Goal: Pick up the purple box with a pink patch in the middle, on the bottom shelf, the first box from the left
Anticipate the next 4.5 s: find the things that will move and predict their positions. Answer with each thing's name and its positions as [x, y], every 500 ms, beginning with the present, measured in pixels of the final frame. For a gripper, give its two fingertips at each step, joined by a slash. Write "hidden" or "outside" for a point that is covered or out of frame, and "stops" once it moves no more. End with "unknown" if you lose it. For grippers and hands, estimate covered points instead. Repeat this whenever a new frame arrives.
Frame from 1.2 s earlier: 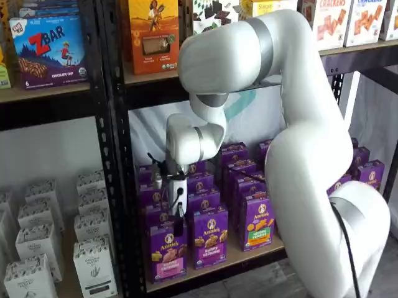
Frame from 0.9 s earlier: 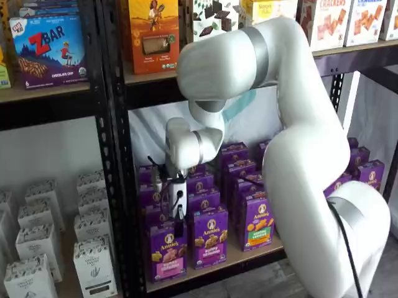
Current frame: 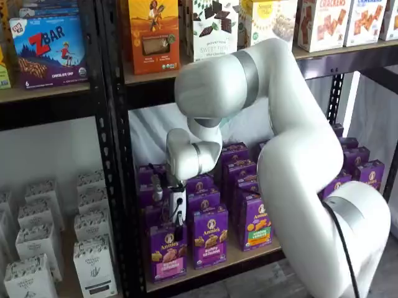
purple Annie's box with pink patch: [168, 253] [168, 253] [168, 253] [168, 253] [168, 253] [168, 253] [169, 254] [170, 255] [172, 259] [180, 262]
robot gripper: [178, 241]/[173, 228] [177, 246]/[172, 234] [176, 249]/[172, 237] [176, 249]/[172, 238] [176, 248]/[172, 240] [175, 248]/[173, 241] [176, 247]/[174, 241] [177, 248]/[175, 241] [179, 250]/[177, 243] [188, 251]/[185, 245]

